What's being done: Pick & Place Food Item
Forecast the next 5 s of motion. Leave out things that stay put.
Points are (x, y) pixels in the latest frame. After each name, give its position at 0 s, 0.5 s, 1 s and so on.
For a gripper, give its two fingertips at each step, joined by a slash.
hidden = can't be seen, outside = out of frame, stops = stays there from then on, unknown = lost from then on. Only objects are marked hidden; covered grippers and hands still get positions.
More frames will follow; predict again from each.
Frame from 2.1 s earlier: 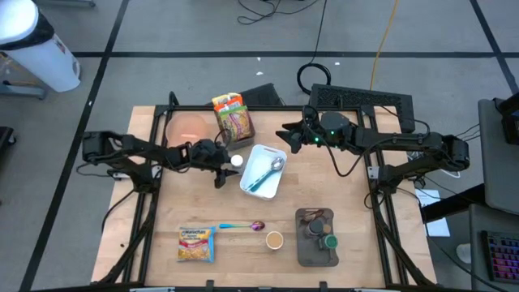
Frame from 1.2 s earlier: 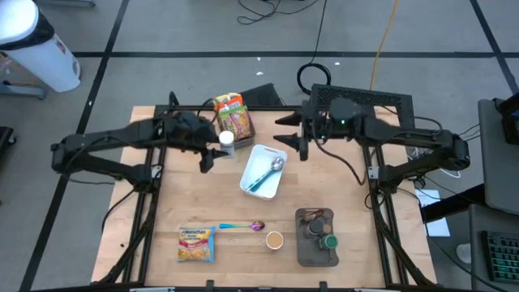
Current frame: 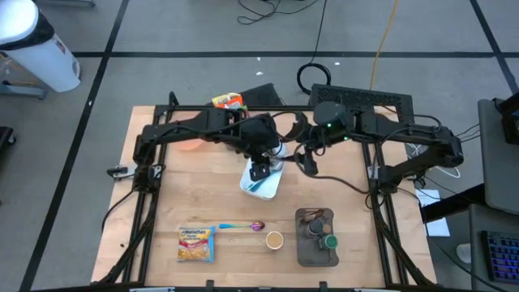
white-capped spice bottle: (277, 155) (278, 156) (277, 157) (277, 157) (290, 161) (311, 167) (319, 188) (308, 206) (294, 209) (293, 211) (304, 228)
robot's left gripper: (269, 152)/(271, 164) (268, 154)/(271, 166) (268, 156)/(270, 168) (268, 155)/(270, 169) (268, 155)/(270, 169) (247, 130)/(251, 143) (256, 148)/(260, 159) (232, 180)/(236, 189) (233, 175)/(236, 184) (240, 179)/(243, 187) (245, 191)/(248, 199)
robot's right gripper: (281, 158)/(280, 143) (275, 163)/(272, 148) (274, 163)/(271, 151) (273, 163)/(271, 151) (277, 160)/(274, 148) (307, 160)/(305, 147) (322, 196)/(318, 183) (313, 212)/(308, 199) (293, 219)/(292, 205) (294, 217)/(292, 203) (306, 236)/(301, 223)

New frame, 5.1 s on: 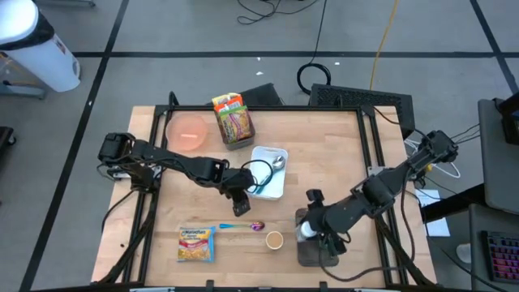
white-capped spice bottle: (306, 231) (308, 245) stops
robot's left gripper: (246, 195)/(249, 203) (245, 202)/(248, 209) (245, 205)/(247, 212) (244, 205)/(247, 213) (244, 205)/(247, 213) (244, 205)/(247, 213) (244, 205)/(247, 213) (244, 205)/(247, 213) (244, 209)/(247, 216) (245, 200)/(245, 209) (228, 221)/(229, 232)
robot's right gripper: (307, 239)/(302, 225) (308, 252)/(302, 239) (305, 256)/(300, 243) (307, 258)/(303, 245) (305, 257)/(301, 244) (304, 255)/(301, 242) (306, 255)/(302, 243) (306, 257)/(302, 240) (310, 258)/(305, 243) (304, 230)/(302, 215) (294, 215)/(293, 199)

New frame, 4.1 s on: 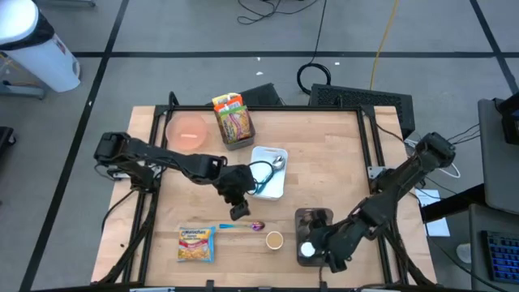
iridescent spoon with blue handle: (243, 225) (243, 225) (243, 225) (243, 225) (243, 225) (243, 225) (243, 225) (243, 225) (242, 221) (242, 208) (251, 167)
robot's left gripper: (247, 208)/(249, 215) (239, 204)/(239, 213) (226, 224)/(228, 234) (242, 234)/(244, 245) (244, 225)/(246, 235) (247, 221)/(248, 231) (244, 222)/(245, 232) (243, 223)/(244, 227) (243, 226)/(243, 226) (244, 213)/(244, 213) (253, 164)/(253, 164)
robot's right gripper: (310, 257)/(305, 241) (302, 224)/(301, 208) (292, 212)/(291, 195) (285, 196)/(286, 180) (287, 199)/(286, 185) (295, 196)/(294, 182) (296, 195)/(294, 182) (296, 195)/(294, 182) (296, 195)/(294, 182) (296, 195)/(294, 182) (312, 181)/(310, 166)

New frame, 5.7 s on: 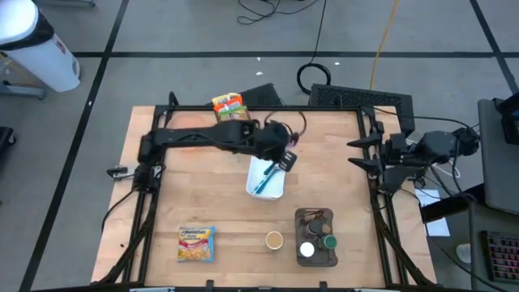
iridescent spoon with blue handle: (281, 153) (272, 171) stops
robot's left gripper: (284, 151)/(284, 152) (275, 170)/(275, 170) (270, 170)/(270, 171) (270, 176)/(270, 176) (272, 173)/(272, 173) (270, 172)/(271, 172) (269, 173)/(270, 174) (270, 173)/(273, 175) (273, 171)/(279, 175) (260, 175)/(264, 181) (219, 207)/(224, 214)
robot's right gripper: (347, 160)/(346, 146) (345, 162)/(344, 149) (345, 163)/(344, 150) (345, 163)/(344, 150) (345, 163)/(344, 150) (345, 163)/(344, 150) (345, 163)/(344, 150) (345, 163)/(344, 150) (345, 163)/(344, 150) (343, 164)/(342, 151) (333, 168)/(331, 155)

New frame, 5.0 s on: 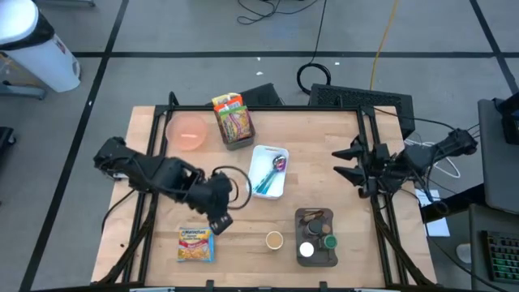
blue-edged ramen packet: (196, 244) (196, 244) (196, 244) (196, 244) (196, 244) (196, 244) (200, 240) (231, 217) (251, 202) (264, 170) (275, 144)
robot's left gripper: (219, 207)/(224, 214) (198, 219)/(199, 228) (207, 223)/(206, 230) (208, 226)/(207, 232) (213, 226)/(212, 232) (210, 227)/(208, 233) (206, 231)/(206, 231) (230, 214)/(230, 214) (251, 184)/(251, 184) (265, 146)/(265, 146) (267, 136)/(267, 136)
robot's right gripper: (333, 168)/(331, 155) (312, 181)/(309, 168) (295, 184)/(292, 172) (295, 176)/(293, 165) (293, 170)/(291, 160) (292, 169)/(290, 159) (292, 169)/(290, 159) (293, 168)/(291, 158) (291, 158)/(293, 146) (279, 158)/(282, 145) (279, 152)/(284, 139)

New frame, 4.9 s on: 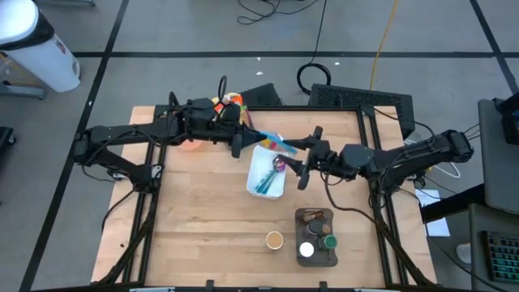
blue-edged ramen packet: (275, 144) (273, 145) (273, 146) (272, 148) (271, 152) (274, 155) (277, 152) (275, 151) (271, 152) stops
robot's left gripper: (267, 136)/(267, 136) (268, 137)/(268, 137) (268, 139)/(268, 139) (267, 140)/(267, 140) (267, 141)/(267, 142) (267, 128)/(267, 136) (273, 119)/(274, 130) (280, 133)/(282, 143) (271, 139)/(274, 148) (272, 139)/(273, 144) (272, 142)/(272, 143)
robot's right gripper: (278, 154)/(283, 142) (280, 150)/(286, 138) (280, 150)/(286, 139) (282, 146)/(284, 143) (283, 145)/(283, 145) (281, 149)/(281, 149) (284, 142)/(284, 142) (281, 143)/(281, 143) (277, 142)/(277, 142) stops

